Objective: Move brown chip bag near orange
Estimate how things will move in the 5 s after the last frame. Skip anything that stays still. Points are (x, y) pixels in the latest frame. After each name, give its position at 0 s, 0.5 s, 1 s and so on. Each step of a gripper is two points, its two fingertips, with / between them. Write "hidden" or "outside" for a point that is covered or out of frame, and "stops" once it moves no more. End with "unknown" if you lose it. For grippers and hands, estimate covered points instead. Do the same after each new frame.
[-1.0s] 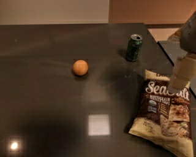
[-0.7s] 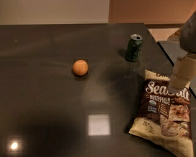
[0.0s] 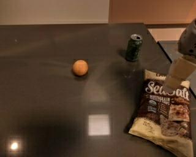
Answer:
brown chip bag: (164, 113) (164, 113) (164, 113) (164, 113) (164, 113) (164, 114) (164, 114) (160, 105) (155, 97) (139, 85) (125, 79)
robot gripper: (166, 91)/(174, 48) (159, 95)/(170, 60) (153, 102)/(164, 73) (153, 103)/(163, 79) (154, 104)/(163, 85) (157, 99)/(161, 90) (158, 93)/(160, 91) (151, 81)/(153, 79) (145, 69)/(147, 67) (128, 59)/(130, 58) (114, 55)/(116, 53)

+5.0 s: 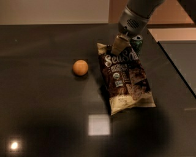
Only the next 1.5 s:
brown chip bag: (125, 79) (117, 77) (112, 75) (112, 77)
robot gripper: (114, 55)/(116, 53) (106, 54)/(108, 53) (101, 53)/(103, 52) (101, 56)/(104, 51)

